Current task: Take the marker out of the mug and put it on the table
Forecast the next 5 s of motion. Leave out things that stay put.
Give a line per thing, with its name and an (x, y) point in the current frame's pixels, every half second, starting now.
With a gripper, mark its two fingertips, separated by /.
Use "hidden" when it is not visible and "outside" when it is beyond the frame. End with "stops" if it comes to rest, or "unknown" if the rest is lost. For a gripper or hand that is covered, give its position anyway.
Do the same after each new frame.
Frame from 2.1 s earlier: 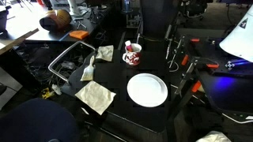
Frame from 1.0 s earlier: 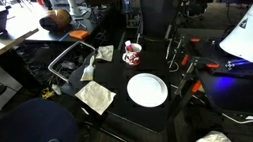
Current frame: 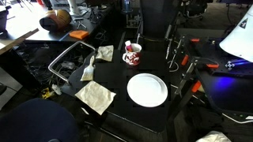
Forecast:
gripper: outside outside outside/(160, 2) (156, 4)/(144, 13) (148, 17)/(138, 25) (146, 27)/(138, 36) (141, 31)/(133, 40) (140, 31)/(132, 39) (136, 35)/(127, 43) (135, 40)/(126, 48) (134, 41)/(126, 48)

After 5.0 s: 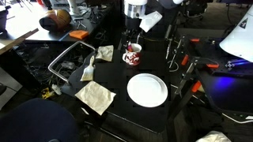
multicolored marker with white ends: (130, 51) (130, 51) (131, 51) (130, 46) (127, 31) (121, 23) (113, 22) (107, 41) (103, 55) (105, 55) (105, 58)
gripper: (134, 41)/(126, 48) (133, 43)/(127, 48) (131, 44)/(128, 47) (130, 40)/(127, 42) (128, 24)/(124, 26) (123, 11)/(119, 12) (115, 11)/(111, 12) (107, 32)/(104, 33) (102, 47)/(98, 49) (103, 48)/(100, 50) (104, 50)/(101, 53)

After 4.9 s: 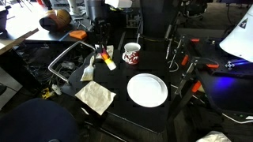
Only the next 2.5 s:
multicolored marker with white ends: (105, 57) (107, 65) (112, 74) (115, 78) (115, 81) (115, 81)
gripper: (104, 50)/(100, 52) (105, 58)/(102, 61) (110, 67)/(107, 70) (113, 70)/(109, 74) (114, 61)/(105, 71) (113, 54)/(103, 64)

